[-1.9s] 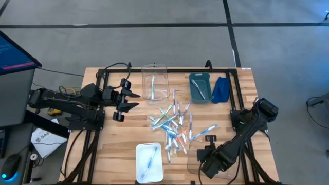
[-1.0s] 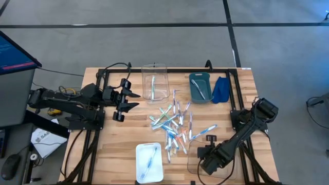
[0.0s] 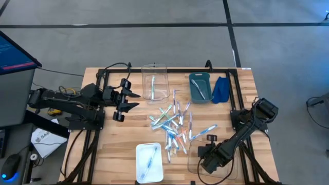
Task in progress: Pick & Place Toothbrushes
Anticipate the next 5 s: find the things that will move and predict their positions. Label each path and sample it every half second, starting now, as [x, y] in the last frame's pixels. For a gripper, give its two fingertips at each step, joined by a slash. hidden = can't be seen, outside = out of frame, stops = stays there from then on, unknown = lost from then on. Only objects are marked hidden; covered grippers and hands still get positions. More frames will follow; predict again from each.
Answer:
robot's left gripper: [141, 96]/[140, 103] [141, 96]/[140, 103] [141, 96]/[140, 103] [141, 97]/[140, 103] [145, 83]/[147, 89] [148, 64]/[150, 69] [153, 68]/[155, 73] [153, 68]/[155, 73] [154, 71]/[156, 76] stops
robot's right gripper: [206, 152]/[206, 150] [206, 153]/[206, 151] [204, 149]/[204, 146] [195, 138]/[195, 136] [201, 124]/[202, 122] [201, 108]/[201, 106] [195, 105]/[196, 103] [194, 114]/[195, 112] [194, 120]/[195, 119] [196, 123]/[198, 121] [191, 124]/[196, 121]

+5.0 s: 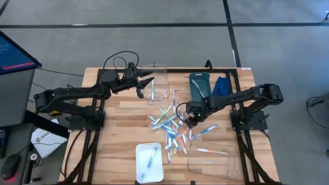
purple and white toothbrush: [191, 126] [191, 126] [191, 126] [191, 126] [191, 126] [191, 126] [191, 126] [194, 126] [194, 127] [196, 111] [200, 88]
blue and white toothbrush: [204, 132] [204, 132] [204, 132] [204, 132] [204, 132] [204, 132] [205, 132] [207, 131] [215, 130] stops
robot's left gripper: [153, 72]/[155, 77] [151, 72]/[152, 77] [151, 73]/[152, 77] [152, 74]/[153, 79] [152, 76]/[153, 81] [152, 76]/[154, 81] [153, 77]/[154, 82] [153, 78]/[154, 83] [153, 78]/[154, 83] [153, 79]/[154, 84] [153, 83]/[154, 88]
robot's right gripper: [191, 124]/[196, 121] [190, 122]/[196, 120] [187, 124]/[192, 123] [188, 124]/[192, 123] [189, 122]/[193, 121] [190, 120]/[193, 120] [191, 121]/[195, 121] [193, 121]/[194, 121] [192, 119]/[192, 119] [193, 101]/[193, 101] [202, 74]/[202, 74]

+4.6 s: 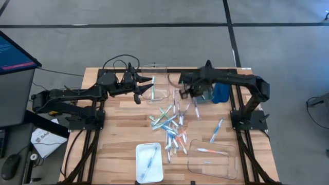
purple and white toothbrush: [196, 107] [200, 83] [202, 86] [203, 87] [202, 87] [202, 87] [203, 88] stops
robot's left gripper: [153, 80]/[154, 84] [153, 83]/[154, 88] [151, 85]/[152, 91] stops
robot's right gripper: [194, 95]/[194, 95] [203, 73]/[203, 73] [200, 78]/[200, 78] [205, 81]/[205, 81] stops

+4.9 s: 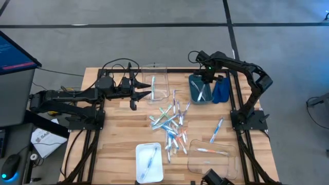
robot's right gripper: [205, 84]/[205, 84] [204, 83]/[204, 83] [204, 84]/[204, 84] [204, 84]/[204, 84] [202, 83]/[206, 84] [195, 81]/[200, 82] [189, 80]/[194, 80] [186, 87]/[188, 83] [191, 100]/[192, 97] [200, 114]/[200, 113] [202, 118]/[202, 118]

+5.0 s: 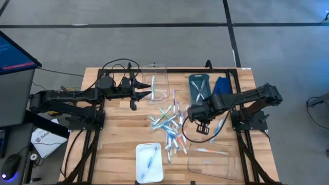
orange and white toothbrush: [212, 152] [212, 152] [212, 152] [213, 151] [213, 149] [214, 145] [215, 141] [216, 141] [220, 140] hidden hidden
clear plastic container: [212, 159] [212, 159] [212, 159] [213, 158] [213, 156] [214, 151] [215, 147] [217, 147] [221, 145] stops
robot's right gripper: [202, 118]/[202, 118] [207, 134]/[207, 134] [213, 151]/[213, 151] [217, 151]/[217, 151] [219, 148]/[219, 148] [223, 140]/[223, 140] [228, 138]/[228, 138] [237, 142]/[237, 142] [240, 138]/[240, 138] [216, 140]/[216, 140] [205, 137]/[205, 137]

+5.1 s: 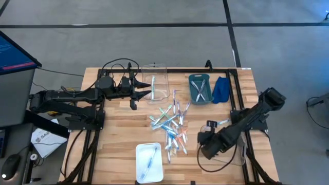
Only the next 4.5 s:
robot's right gripper: [203, 138]/[203, 138] [196, 140]/[196, 140] [194, 139]/[194, 139] [197, 146]/[197, 146] [197, 145]/[197, 145] [189, 132]/[189, 132] [206, 111]/[206, 111] [223, 107]/[223, 107] [220, 112]/[220, 112] [219, 104]/[219, 104]

